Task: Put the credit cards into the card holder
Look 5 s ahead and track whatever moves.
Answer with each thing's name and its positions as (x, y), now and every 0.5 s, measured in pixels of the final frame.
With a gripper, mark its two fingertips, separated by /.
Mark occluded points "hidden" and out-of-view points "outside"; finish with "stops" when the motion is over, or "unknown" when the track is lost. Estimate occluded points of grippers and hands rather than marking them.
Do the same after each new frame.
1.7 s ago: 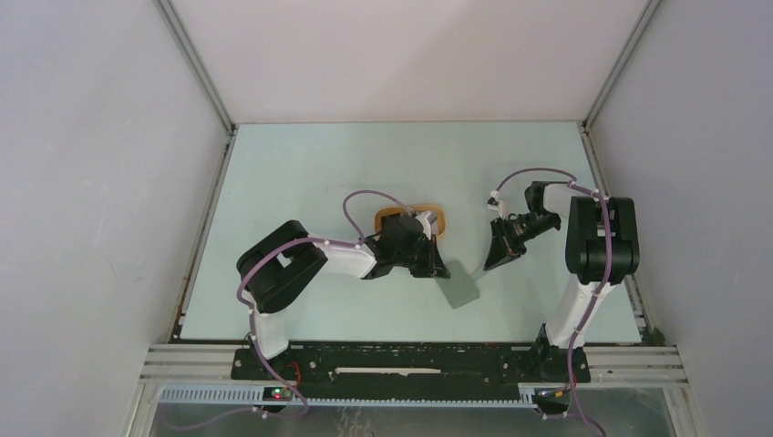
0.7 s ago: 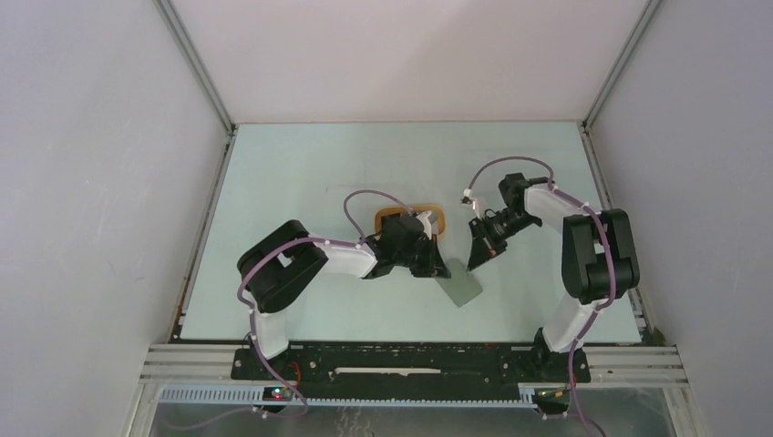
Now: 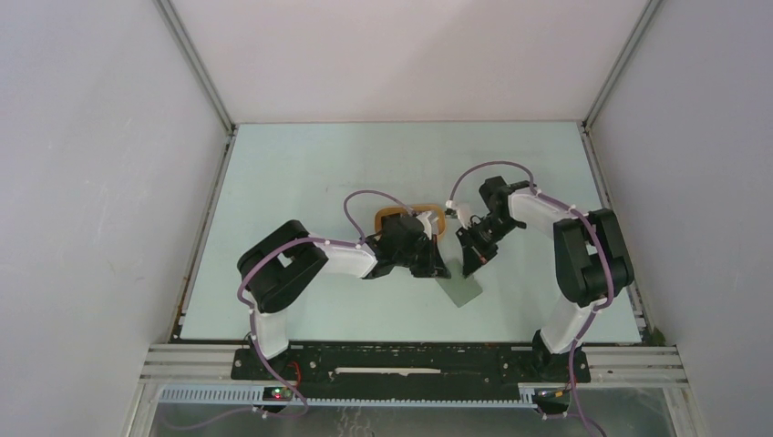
robot's left gripper: (450, 276)/(450, 276) (450, 276)/(450, 276) (450, 276)/(450, 276) (450, 276)/(450, 276) (450, 276)/(450, 276) (450, 276)/(450, 276) (450, 276)/(450, 276) (449, 276)/(449, 276) (449, 276)/(449, 276) (443, 261)/(447, 262) (395, 225)/(410, 229)
robot's right gripper: (464, 275)/(464, 275) (462, 278)/(462, 278) (461, 278)/(461, 278) (461, 278)/(461, 278) (460, 278)/(460, 278) (460, 279)/(460, 279) (460, 280)/(460, 280) (459, 280)/(459, 280) (453, 283)/(459, 280) (463, 262)/(468, 254) (488, 244)/(494, 232)

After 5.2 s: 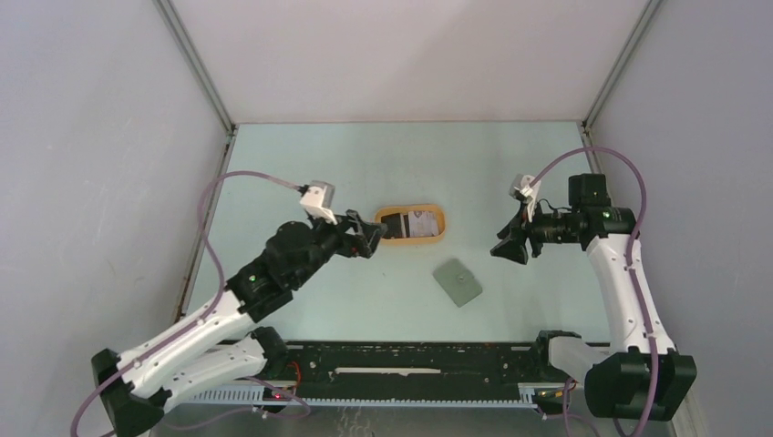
robot's left gripper: (356, 218)/(384, 224) (322, 204)/(353, 208) (327, 171)/(358, 177) (319, 173)/(350, 177) (309, 176)/(340, 180) (307, 176)/(338, 179) (303, 181)/(334, 184) stops
robot's right gripper: (490, 251)/(496, 236) (510, 230)/(525, 208) (530, 208)/(557, 184) (539, 180)/(568, 169) (541, 164)/(568, 161) stops

